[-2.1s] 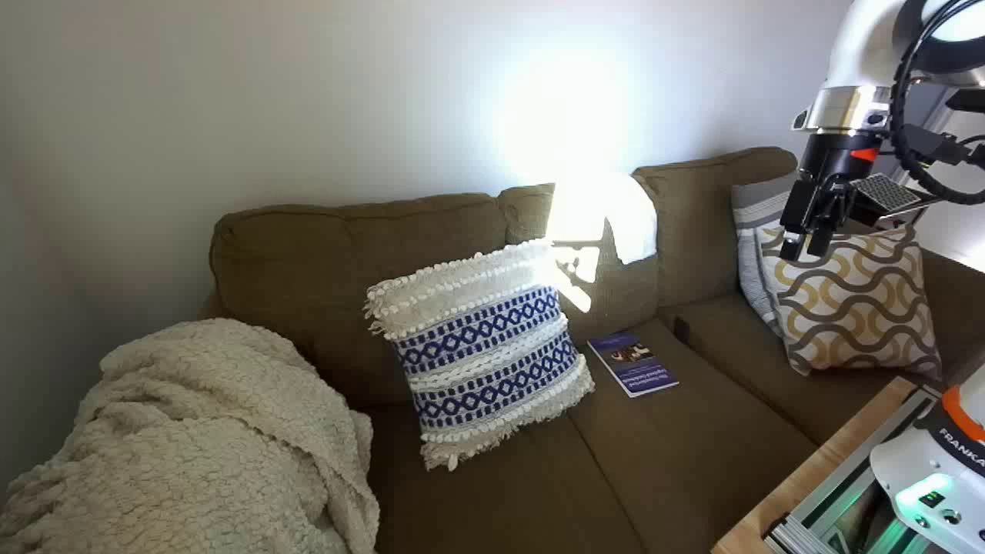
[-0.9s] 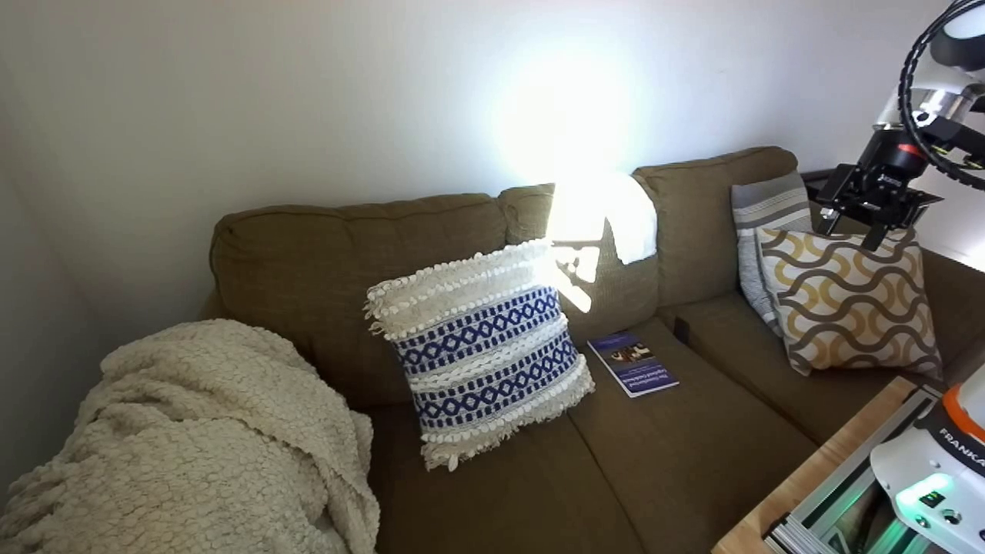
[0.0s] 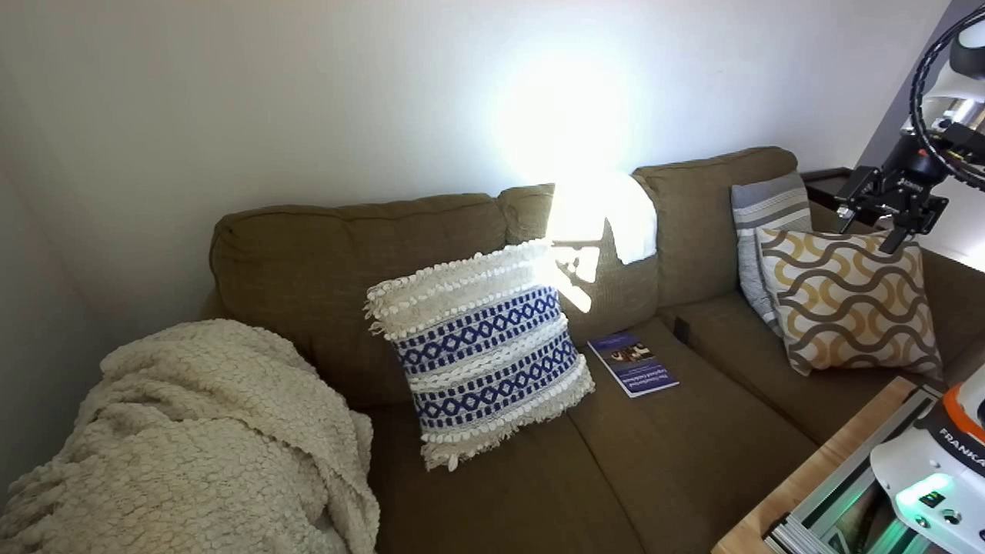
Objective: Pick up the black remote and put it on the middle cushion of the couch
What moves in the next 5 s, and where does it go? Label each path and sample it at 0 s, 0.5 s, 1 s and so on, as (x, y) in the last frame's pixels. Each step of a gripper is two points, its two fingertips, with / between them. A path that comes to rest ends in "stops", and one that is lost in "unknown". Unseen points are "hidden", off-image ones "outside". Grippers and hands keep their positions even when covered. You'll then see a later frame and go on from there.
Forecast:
gripper: (883, 252)/(840, 235) (888, 253)/(842, 236) (928, 258)/(871, 244) (924, 258)/(868, 244) (924, 257)/(868, 244) (864, 244)/(811, 238) (799, 240)/(754, 238) (767, 262)/(728, 262) (766, 260)/(727, 260) (749, 273)/(713, 275) (723, 282)/(692, 284)

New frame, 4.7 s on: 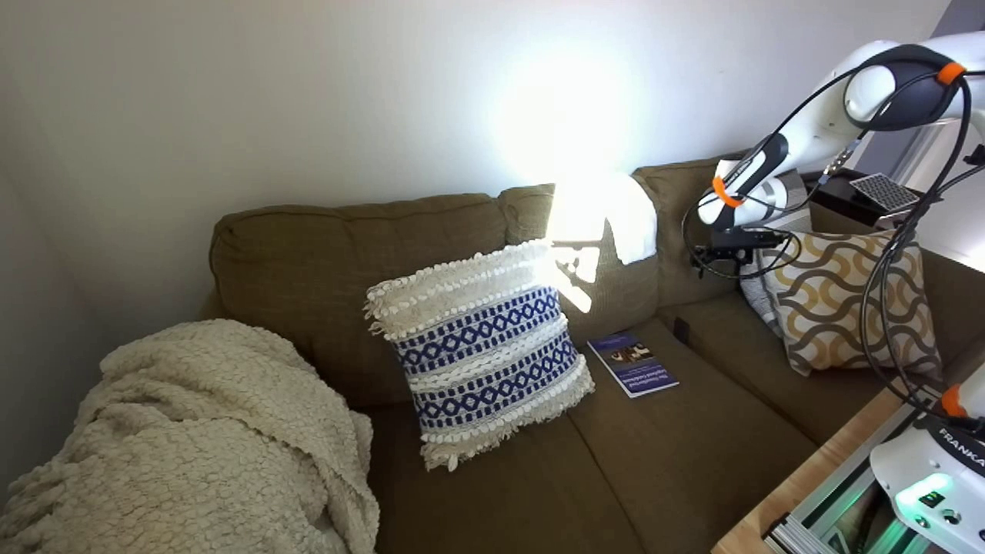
gripper: (735, 275)/(702, 277) (719, 288)/(689, 289) (717, 286)/(687, 287) (707, 294)/(680, 298) (707, 311)/(681, 318) (706, 316)/(681, 324) (702, 311)/(678, 320) (701, 311)/(678, 320) stops

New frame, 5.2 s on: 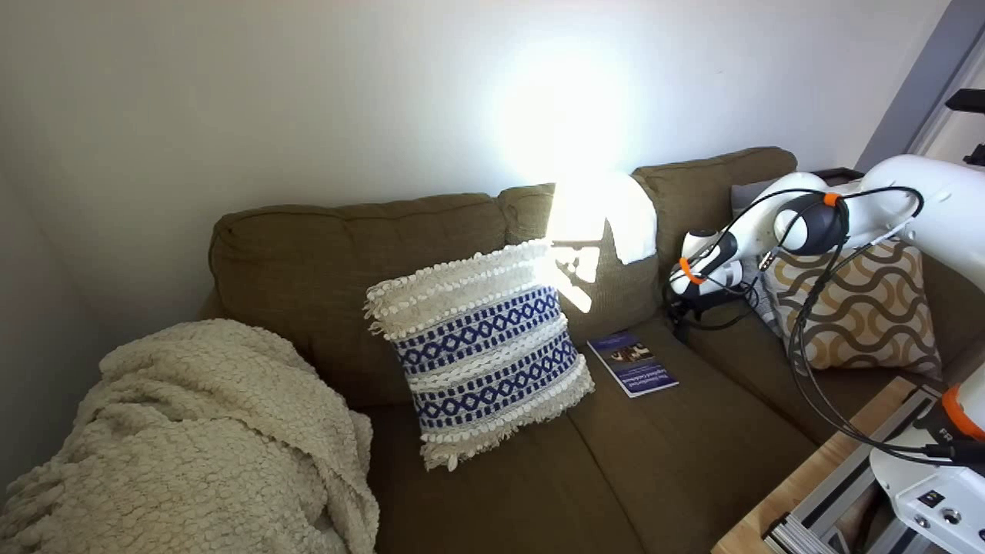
black remote: (680, 339) (680, 339) (680, 339) (680, 339) (680, 339) (680, 339) (681, 337) (683, 333) (686, 328) (693, 318) (701, 307)
gripper: (697, 319)/(678, 326) (685, 322)/(680, 324) (689, 322)/(678, 327) (688, 326)/(682, 328) (687, 326)/(682, 328) (687, 325)/(683, 327) (688, 324)/(683, 326) (690, 321)/(685, 323) (695, 317)/(690, 319) (701, 309)/(696, 311) (708, 296)/(703, 298)

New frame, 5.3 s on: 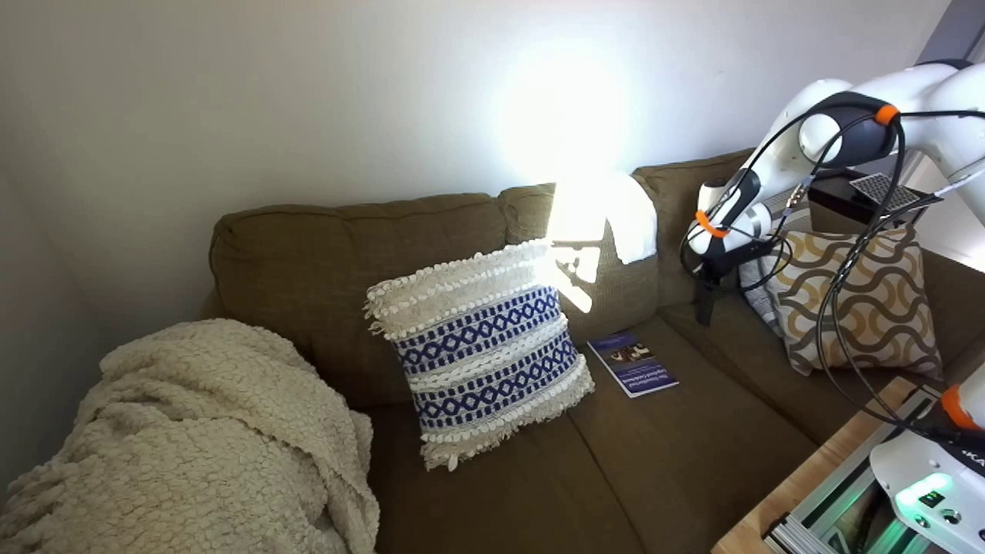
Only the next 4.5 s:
black remote: (705, 302) (713, 309) (720, 317) (726, 327) (713, 345) (702, 349) (687, 355) (679, 359) stops
gripper: (716, 287)/(710, 289) (745, 278)/(739, 280) (728, 290)/(722, 291) (736, 303)/(729, 303) (720, 322)/(713, 322) (708, 325)/(701, 326) (705, 326)/(682, 327) (706, 314)/(674, 317) (696, 299)/(667, 301) (703, 298)/(676, 299)

